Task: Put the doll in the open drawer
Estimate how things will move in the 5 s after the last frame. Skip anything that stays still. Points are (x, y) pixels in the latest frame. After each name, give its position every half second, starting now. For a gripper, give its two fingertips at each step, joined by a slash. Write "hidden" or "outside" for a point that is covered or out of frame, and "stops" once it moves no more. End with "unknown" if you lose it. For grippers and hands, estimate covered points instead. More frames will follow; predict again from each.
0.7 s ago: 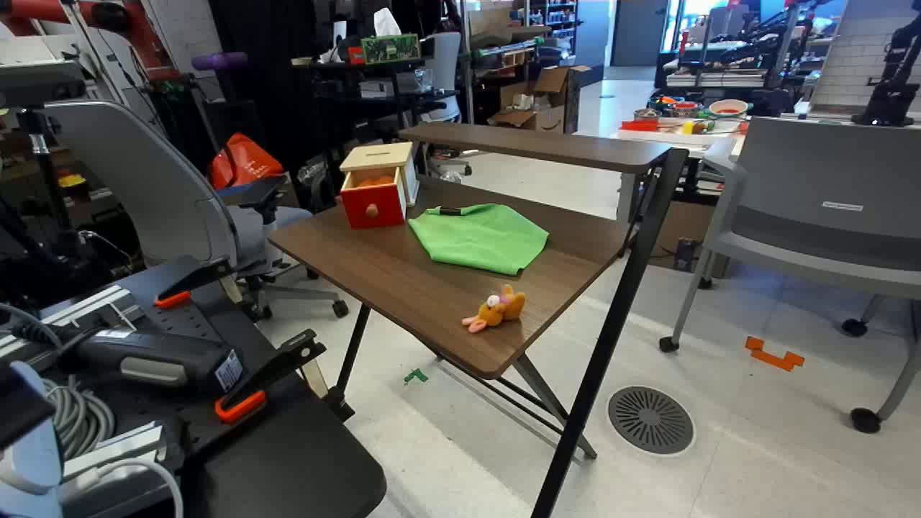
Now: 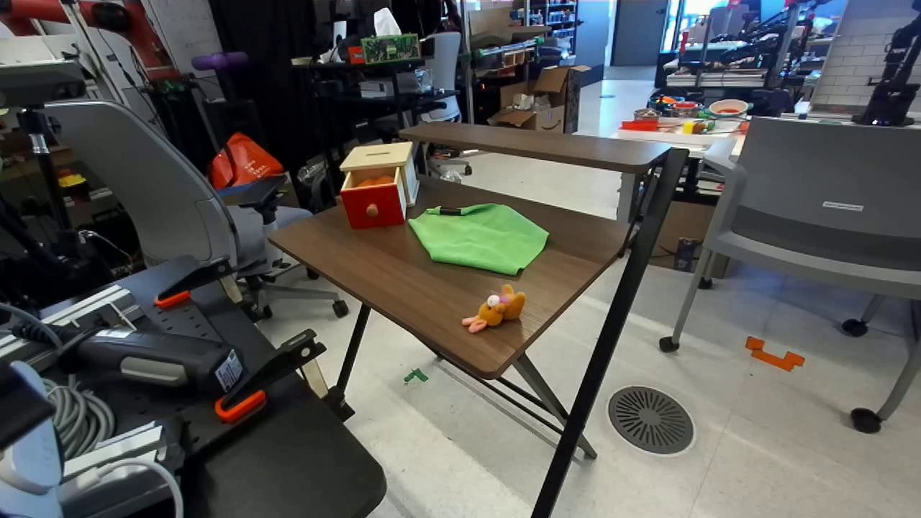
orange plush rabbit doll: (495, 308) (495, 308) (495, 308) (495, 308) (495, 304) (494, 300) (494, 295) (434, 229) (375, 163) (345, 142) (349, 159)
gripper: outside (322, 45)/(292, 43) (426, 179)/(398, 160) (462, 284)/(441, 252) (494, 321)/(473, 287) (510, 327)/(489, 295) (502, 305)/(492, 291) (473, 250)/(470, 247) (389, 155)/(386, 153) (331, 136)/(327, 134) (354, 163)/(351, 161)

